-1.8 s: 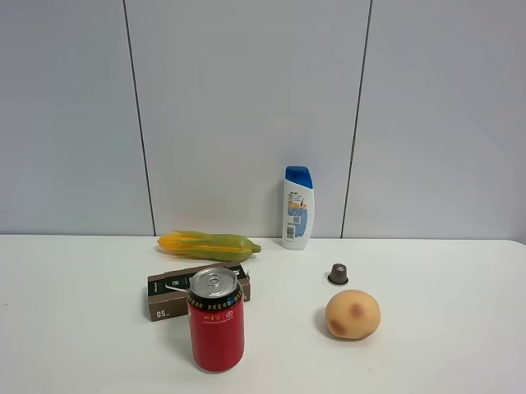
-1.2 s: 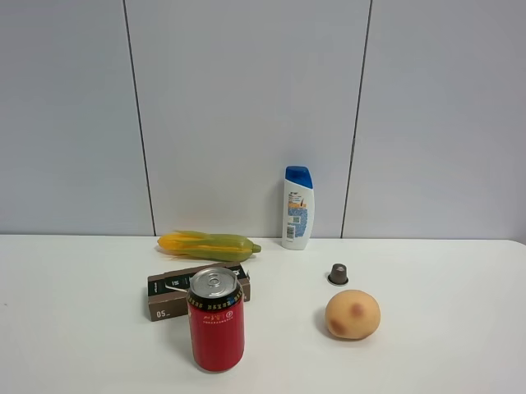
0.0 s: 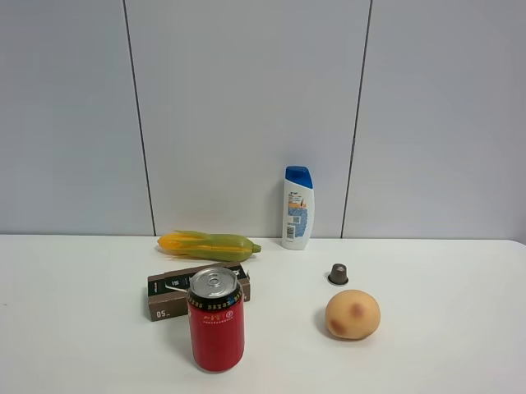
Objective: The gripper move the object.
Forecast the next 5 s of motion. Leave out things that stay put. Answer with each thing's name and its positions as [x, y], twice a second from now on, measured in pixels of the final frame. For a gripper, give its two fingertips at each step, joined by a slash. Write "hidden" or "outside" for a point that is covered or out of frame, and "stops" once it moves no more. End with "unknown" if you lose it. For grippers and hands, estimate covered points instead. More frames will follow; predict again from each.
black robot gripper: outside outside outside [360, 7]/[365, 9] [263, 130]/[270, 129] [215, 234]/[230, 226] [200, 270]/[251, 241] [190, 305]/[251, 261] [190, 339]/[248, 288] [186, 349]/[245, 297] [188, 340]/[238, 301]

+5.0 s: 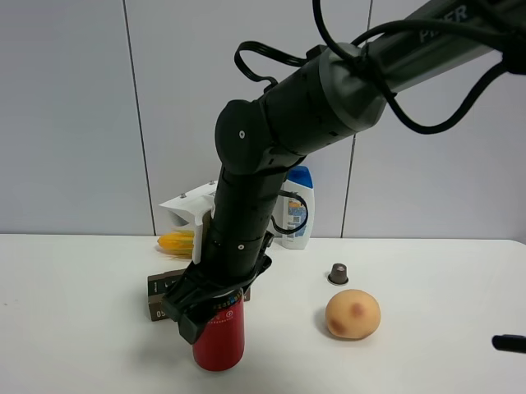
red drink can: [216, 319] [217, 241] [241, 170] [360, 149] [419, 153] [439, 194] [420, 215] [403, 243] [403, 251] stops
black robot gripper: [188, 340]/[238, 301] [188, 253]/[240, 221] [211, 176]/[264, 151] [332, 156]/[383, 136] [390, 159]/[441, 142] [410, 197]/[461, 184] [396, 213]/[441, 208] [380, 240]/[426, 242] [382, 248]/[426, 251] [380, 244]/[424, 249] [381, 227]/[433, 231]

